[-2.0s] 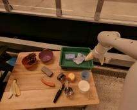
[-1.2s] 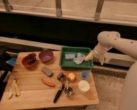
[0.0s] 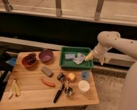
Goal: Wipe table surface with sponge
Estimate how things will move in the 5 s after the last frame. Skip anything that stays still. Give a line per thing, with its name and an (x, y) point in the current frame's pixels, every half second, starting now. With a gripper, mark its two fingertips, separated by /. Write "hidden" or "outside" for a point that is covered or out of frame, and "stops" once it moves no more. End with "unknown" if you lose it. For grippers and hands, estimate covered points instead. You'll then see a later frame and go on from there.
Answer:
robot's right gripper: (88, 60)/(102, 64) (87, 59)/(102, 63) (76, 55)/(90, 55) (76, 55)/(90, 55) (71, 55)/(84, 55) (69, 52)/(81, 54) (69, 51)/(81, 54) (69, 52)/(79, 55) (68, 52)/(79, 55) (67, 52)/(78, 55) (66, 53)/(76, 56)

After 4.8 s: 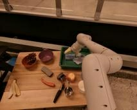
blue sponge: (70, 57) (70, 57) (69, 57) (67, 56) (67, 56) (67, 55) (67, 54) (70, 51) (69, 51) (62, 55) (55, 58)
robot's right gripper: (67, 53)/(77, 56) (66, 54)/(76, 57) (68, 55)/(76, 57) (71, 56)/(73, 56) (72, 55)/(73, 56) (72, 54)/(73, 54) (72, 52)/(73, 52) (76, 50)/(76, 50) (77, 48)/(78, 48) (69, 50)/(70, 50) (61, 55)/(62, 55)

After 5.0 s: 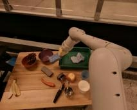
blue sponge: (55, 58) (54, 59) (50, 62) (42, 68) (33, 74) (30, 76) (26, 81) (22, 89) (26, 89) (28, 86) (27, 84)
robot's right gripper: (61, 55)/(62, 55) (60, 55)/(61, 55) (57, 58)/(57, 58) (49, 62)/(49, 62) (38, 68)/(39, 68) (36, 71)/(36, 71) (32, 74)/(33, 74) (27, 81)/(28, 80) (30, 83)/(31, 83) (34, 79)/(35, 79) (30, 77)/(31, 76)

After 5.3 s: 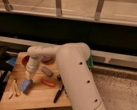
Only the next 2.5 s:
blue sponge: (26, 86) (33, 84) (30, 82) (31, 85) (31, 82) (30, 79)
robot's right gripper: (30, 78)/(31, 78) (38, 78)/(39, 78) (35, 74)/(36, 74) (34, 78)/(35, 77) (40, 76)/(41, 76) (34, 73)/(35, 72)

